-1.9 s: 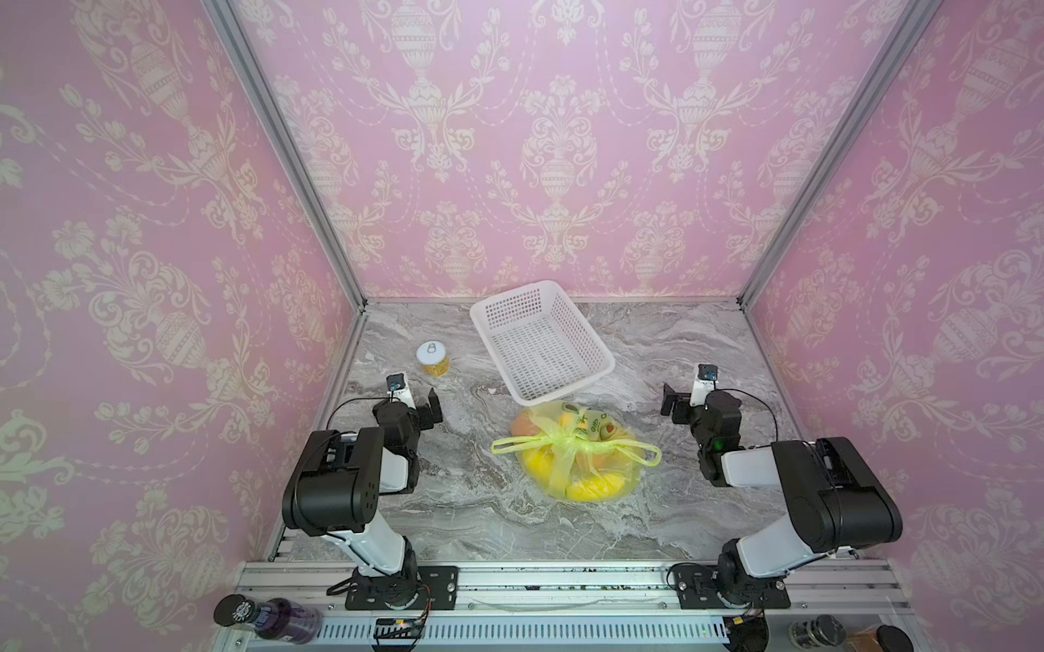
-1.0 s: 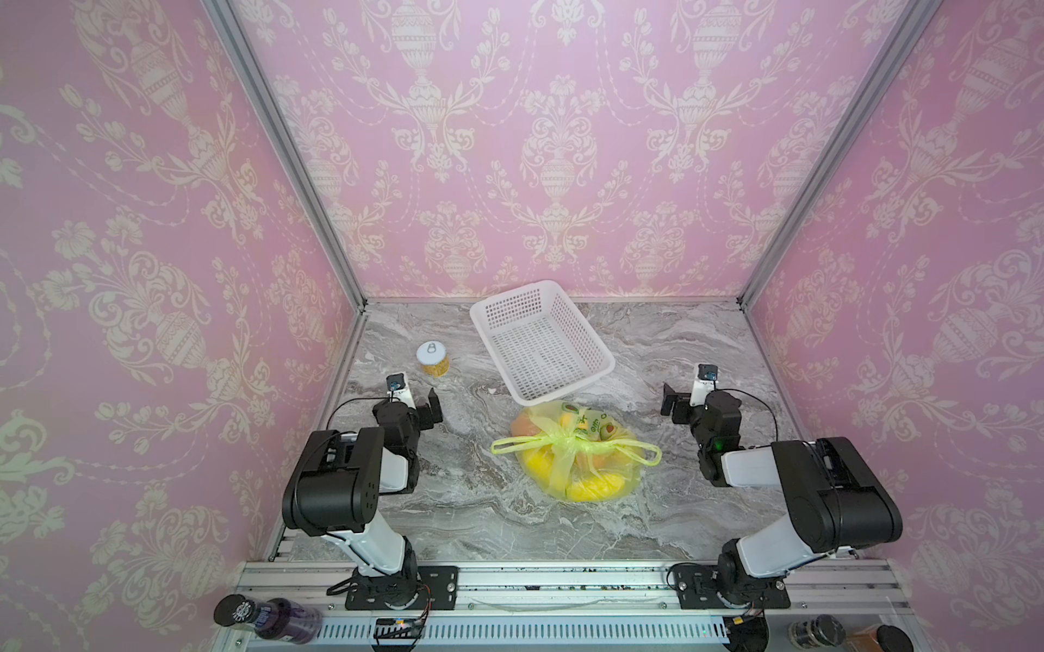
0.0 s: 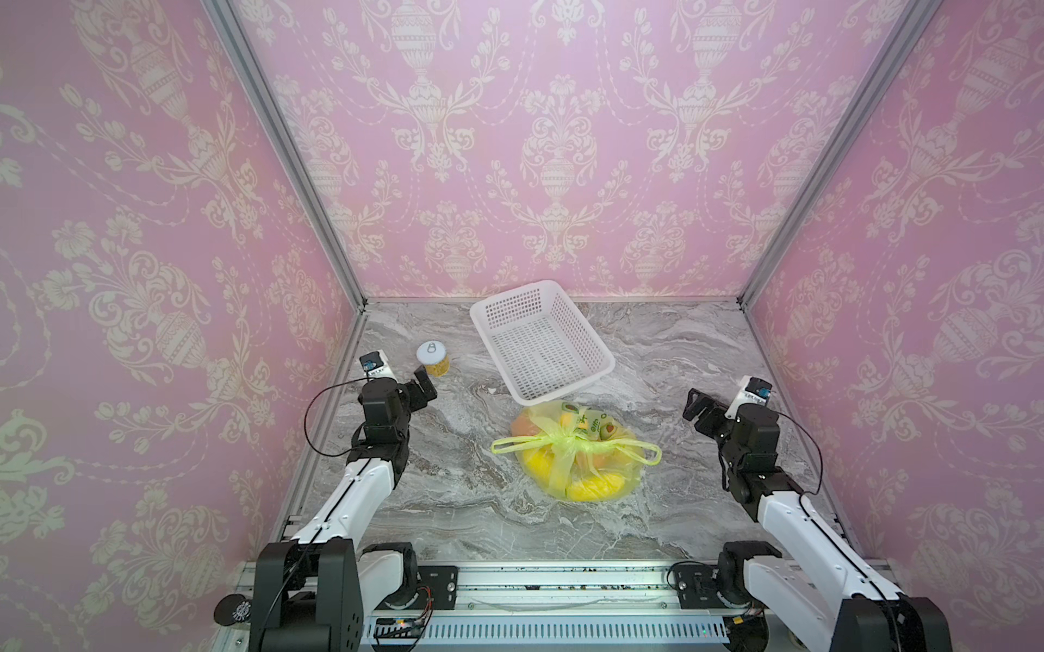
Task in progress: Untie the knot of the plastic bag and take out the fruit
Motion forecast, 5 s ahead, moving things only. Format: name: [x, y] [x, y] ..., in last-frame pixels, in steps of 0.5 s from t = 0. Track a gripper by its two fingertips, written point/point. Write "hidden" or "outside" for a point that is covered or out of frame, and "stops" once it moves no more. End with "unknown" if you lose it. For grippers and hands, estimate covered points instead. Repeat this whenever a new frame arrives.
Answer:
small yellow fruit: [610, 465] [610, 465] [610, 465] [610, 465] [610, 465] hidden hidden hidden hidden hidden [590, 453]
pink peach: [525, 427] [525, 427] [525, 427] [525, 427] [525, 427] hidden hidden hidden hidden hidden [512, 448]
yellow mango: [595, 486] [595, 486] [595, 486] [595, 486] [595, 486] [592, 485] [589, 482] [587, 481] [584, 479] [572, 473] [558, 466]
robot's left gripper: [383, 384]/[422, 368] [397, 399]/[430, 382] [478, 396]/[509, 404] [521, 428]/[546, 448] [529, 423]/[556, 442] [531, 417]/[561, 435] [534, 417]/[564, 435] [550, 413]/[575, 428] [564, 415]/[565, 415] [528, 402]/[528, 402] [497, 400]/[498, 400]
robot's right gripper: [691, 391]/[727, 408] [653, 396]/[685, 402] [625, 427]/[652, 422] [622, 445]/[646, 436] [597, 463]/[616, 451] [577, 468]/[593, 458] [588, 451]/[589, 451] [594, 455]/[595, 455] [596, 456]/[596, 456] [610, 450]/[611, 450] [628, 445]/[629, 445]

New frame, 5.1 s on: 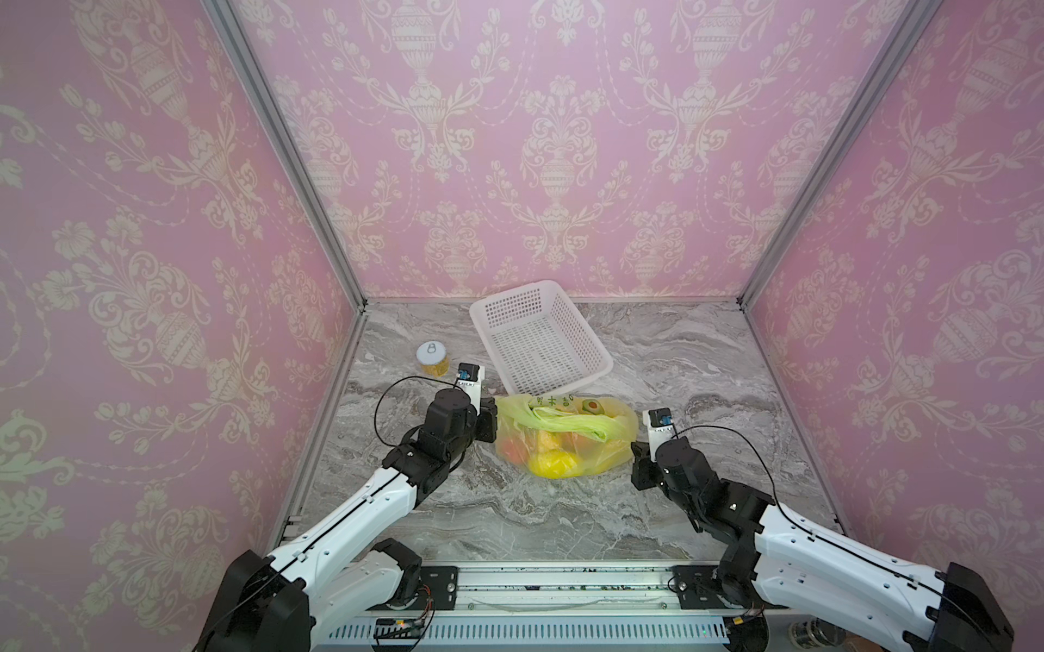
yellow plastic bag: [564, 435] [559, 437] [559, 445] [558, 445] [562, 441] [573, 436] [576, 435] [577, 434] [577, 433] [578, 428] [579, 419]
robot's left gripper: [492, 401]/[493, 401] [471, 403]/[475, 403] [466, 406]/[495, 416] [492, 430]/[518, 452] [492, 438]/[519, 457] [525, 460]/[549, 494] [548, 440]/[576, 475] [559, 446]/[585, 488] [573, 455]/[595, 498] [587, 428]/[591, 433] [525, 373]/[526, 373]
robot's right gripper: [632, 445]/[633, 444] [640, 444]/[642, 444] [612, 465]/[636, 450] [579, 462]/[606, 436] [607, 401]/[608, 401] [640, 385]/[640, 385] [636, 383]/[637, 383] [633, 374]/[634, 374] [630, 369]/[631, 369] [634, 373]/[634, 373] [656, 376]/[657, 376]

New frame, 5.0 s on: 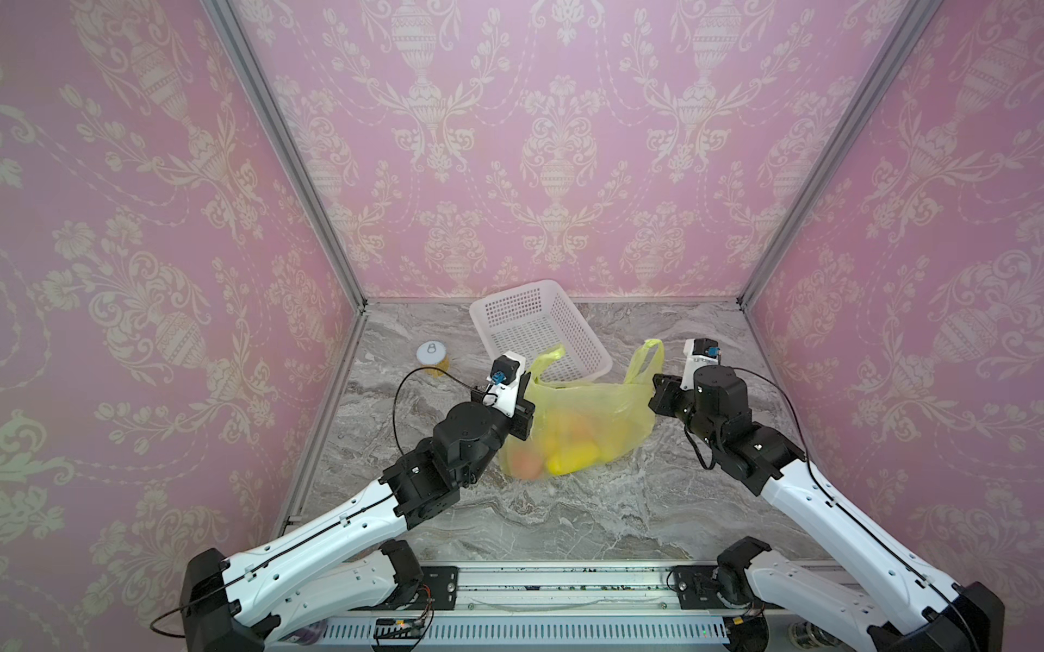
orange: [581, 429] [579, 415] [588, 427] [591, 433] [592, 436] [592, 437] [592, 437] [596, 432] stops
pink peach: [525, 463] [523, 453] [530, 471] [532, 476] [533, 476] [533, 476] [533, 476] [537, 477] [540, 479] stops
robot's left gripper: [527, 374]/[529, 374] [500, 344]/[502, 344] [496, 363]/[521, 372] [486, 298]/[525, 310] [520, 323]/[553, 336] [556, 360]/[584, 381] [553, 354]/[582, 377] [544, 296]/[576, 316] [579, 358]/[597, 387] [572, 355]/[590, 383] [580, 360]/[580, 361]
robot's right gripper: [655, 376]/[656, 377] [652, 350]/[653, 350] [659, 378]/[660, 378] [665, 394]/[665, 395] [657, 398]/[658, 398] [646, 395]/[666, 398] [627, 371]/[651, 369] [657, 339]/[658, 339] [664, 339]/[664, 340] stops

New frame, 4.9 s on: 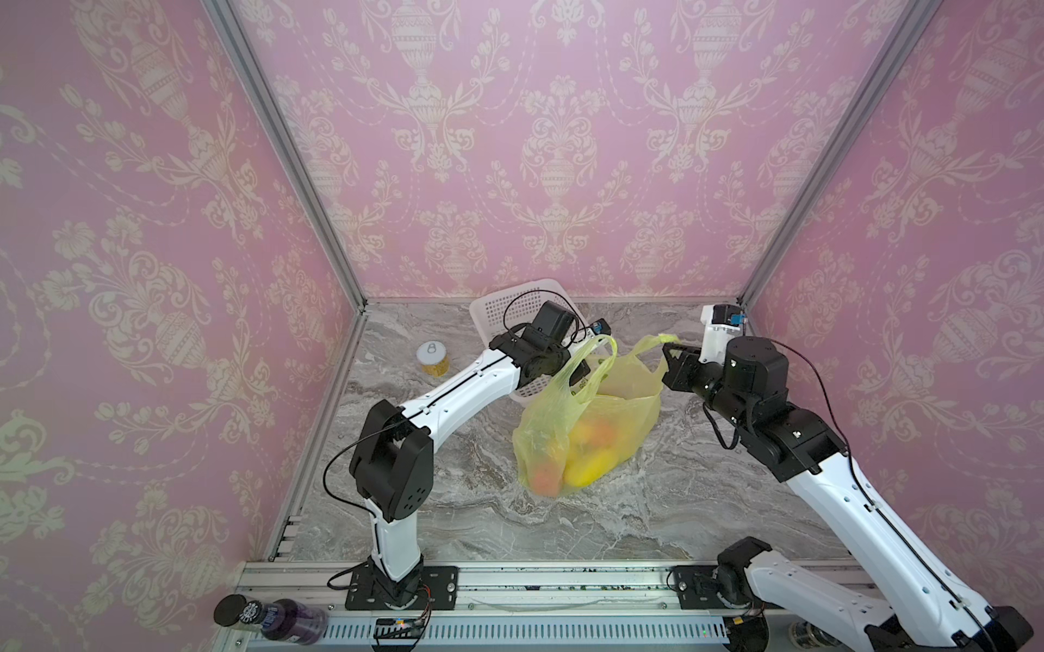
yellow plastic bag: [584, 421] [575, 423] [514, 428] [478, 433] [478, 436] stops
white plastic basket: [540, 341] [539, 341] [519, 341] [506, 341] [503, 341] [531, 346] [575, 362] [608, 379] [626, 390] stops
small yellow fruit: [612, 447] [607, 443] hidden hidden hidden [498, 461] stops
orange: [602, 432] [596, 431] [527, 439] [486, 443] stops
pink peach: [545, 479] [543, 483] [471, 469] [427, 461] [427, 461] [430, 461] hidden hidden hidden hidden hidden
yellow mango: [589, 468] [582, 465] [510, 468] [467, 470] stops
robot's left gripper: [582, 363]/[583, 364] [551, 348]/[552, 349] [492, 344]/[493, 344] [464, 338]/[465, 339] [472, 361]/[474, 361] [474, 363]/[475, 364] [474, 372]/[475, 373] stops
robot's right gripper: [665, 346]/[666, 346] [660, 356]/[664, 356] [638, 364]/[666, 367] [581, 370]/[614, 370] [529, 347]/[558, 348] [573, 358]/[582, 359] [629, 386]/[634, 387] [664, 409]/[669, 410] [666, 415]/[703, 422] [535, 498]/[565, 458] [501, 448]/[510, 440]

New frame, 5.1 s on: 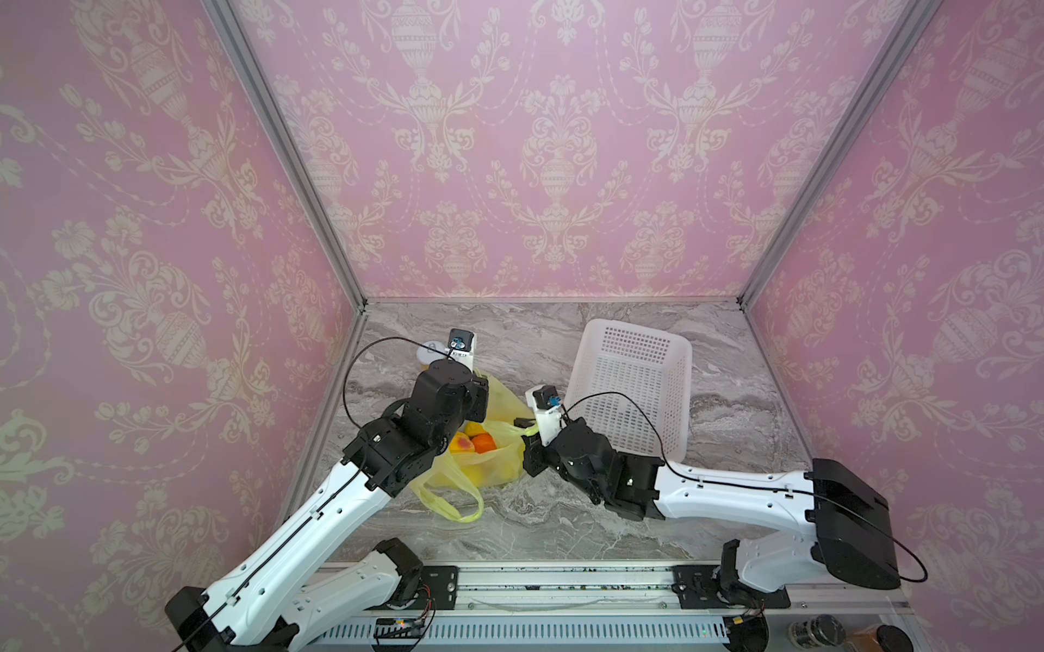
yellow plastic bag: [478, 442] [494, 414] [501, 414] [505, 413] [507, 412] [506, 410] stops
small yellow fruit: [501, 466] [519, 440] [527, 440] [528, 441] [528, 442] [528, 441] [528, 440] hidden hidden [530, 438] [530, 438]
orange: [483, 447] [504, 419] [517, 417] [518, 420] [519, 422] [519, 421] [519, 416] stops
pink peach: hidden [449, 469] [473, 468] [474, 468] [475, 468] [475, 467] [475, 459] [473, 447] stops
yellow mango: [470, 471] [496, 461] [516, 456] [518, 457] [519, 458] [519, 457] [517, 454] stops
robot's left gripper: [471, 372]/[474, 373] [459, 371]/[490, 376] [468, 374]/[476, 375] [481, 375]/[482, 375] [486, 375]/[487, 375] [485, 374]/[486, 374] [487, 330]/[488, 330] [487, 345]/[488, 345] [484, 355]/[485, 355] stops
robot's right gripper: [515, 422]/[516, 422] [549, 369]/[550, 369] [553, 361]/[553, 361] [564, 390]/[587, 383] [565, 415]/[574, 410] [519, 398]/[519, 398] [521, 396]/[522, 395] [500, 443]/[500, 441] [530, 444]/[537, 432] [540, 411]/[546, 405] [505, 404]/[516, 396]

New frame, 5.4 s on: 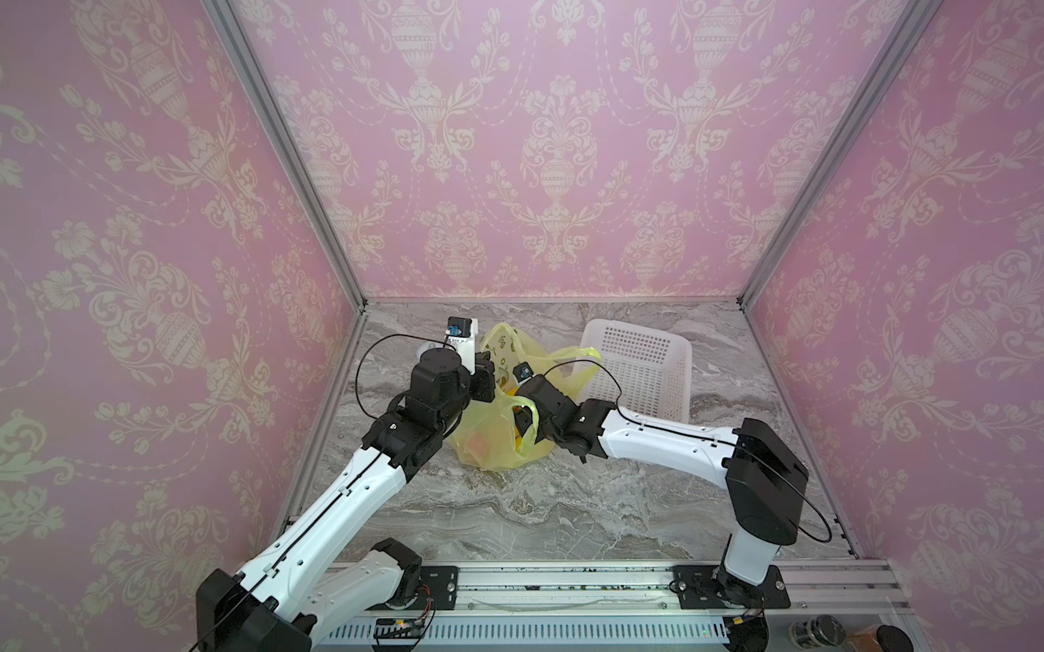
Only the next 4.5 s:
yellow plastic bag: [509, 403] [511, 404] [515, 408] [517, 412] [522, 412] [530, 422] stops
white plastic basket: [628, 390] [633, 390] [645, 390] stops
small yellow fruit: [530, 438] hidden hidden [528, 445] hidden [543, 430] [577, 423] [612, 416] [646, 409] [638, 410]
robot's left gripper: [488, 355]/[489, 355] [488, 355]/[489, 355] [488, 355]/[489, 355] [488, 355]/[489, 355] [487, 372]/[488, 372] [495, 393]/[496, 393] [495, 392]/[496, 392] [495, 392]/[496, 392] [501, 399]/[502, 399] [507, 404]/[508, 405]
robot's right gripper: [518, 416]/[542, 402] [528, 429]/[556, 412] [530, 445]/[562, 424] [537, 455]/[566, 436] [537, 454]/[557, 441] [538, 444]/[558, 431] [608, 422]/[629, 409] [654, 407]/[678, 408] [635, 418]/[658, 420] [625, 419]/[647, 420]

